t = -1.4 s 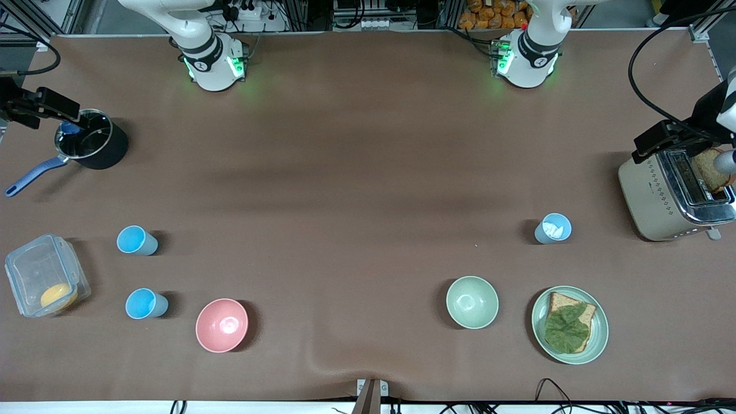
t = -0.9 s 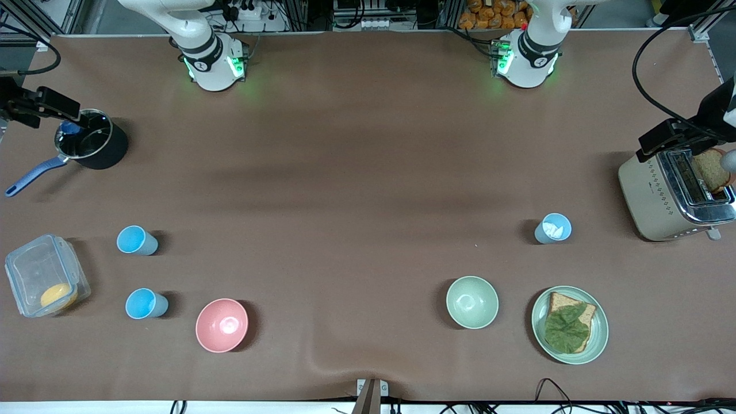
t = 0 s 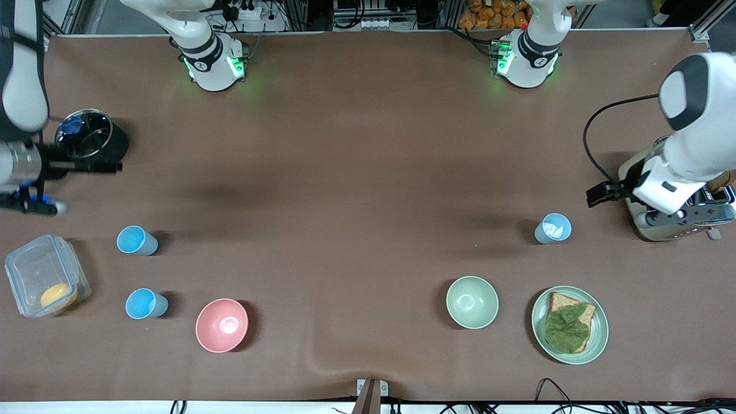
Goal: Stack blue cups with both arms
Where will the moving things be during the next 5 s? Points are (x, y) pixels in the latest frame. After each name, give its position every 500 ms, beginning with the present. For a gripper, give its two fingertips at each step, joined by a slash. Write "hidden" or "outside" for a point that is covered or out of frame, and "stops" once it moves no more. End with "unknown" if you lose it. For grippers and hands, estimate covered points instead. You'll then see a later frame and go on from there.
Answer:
blue cup: (137, 240) (137, 240) (137, 240) (137, 240) (140, 235) (139, 235) (141, 223) (145, 208) (168, 200) (207, 201) (251, 206)
pale blue cup with white contents: (553, 229) (553, 229) (553, 229) (553, 229) (551, 229) (499, 220) (448, 211) (398, 204) (381, 206) (372, 207) (371, 207)
robot's left gripper: (592, 204)/(630, 199) (569, 216)/(603, 212) (562, 232)/(592, 226) (561, 231)/(582, 228) (561, 229)/(562, 229) (516, 220)/(517, 220) (463, 210)/(464, 209) (399, 200)/(400, 200) (384, 202)/(385, 202) (378, 208)/(390, 201) (382, 225)/(408, 208)
robot's right gripper: (85, 159)/(121, 164) (91, 213)/(124, 217) (105, 232)/(136, 235) (114, 234)/(138, 236) (126, 235)/(130, 235) (126, 236)/(128, 236) (128, 222)/(130, 222) (135, 204)/(137, 205) (161, 190)/(163, 191) (195, 196)/(197, 197) (238, 198)/(240, 200)

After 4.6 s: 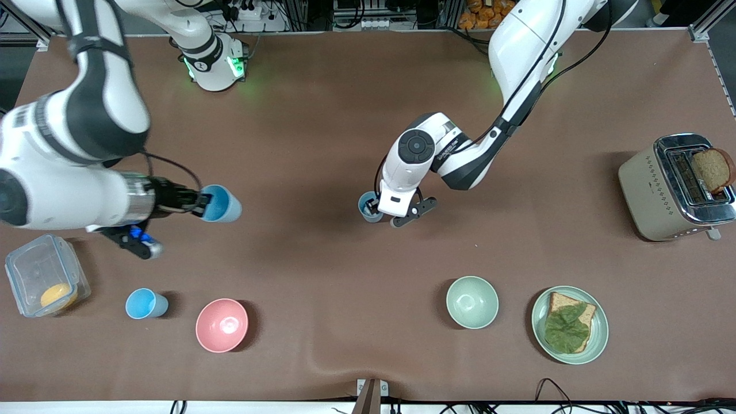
blue cup: (220, 204) (260, 207) (322, 206) (362, 200) (369, 198) stops
robot's left gripper: (376, 211)/(392, 202) (391, 227)/(417, 209) (466, 235)/(497, 217) (521, 231)/(557, 214) (582, 223)/(623, 212) (618, 195)/(667, 187) (641, 176)/(691, 172) (638, 171)/(687, 167) (631, 168)/(679, 164) (618, 166)/(665, 160) (616, 159)/(663, 151)
robot's right gripper: (209, 197)/(211, 198) (248, 199)/(250, 201) (319, 196)/(320, 198) (355, 189)/(356, 190) (362, 189)/(363, 190) (366, 187)/(367, 189) (366, 187)/(368, 189) (350, 178)/(367, 198) (233, 187)/(264, 204) (119, 180)/(156, 183) (64, 144)/(110, 141)

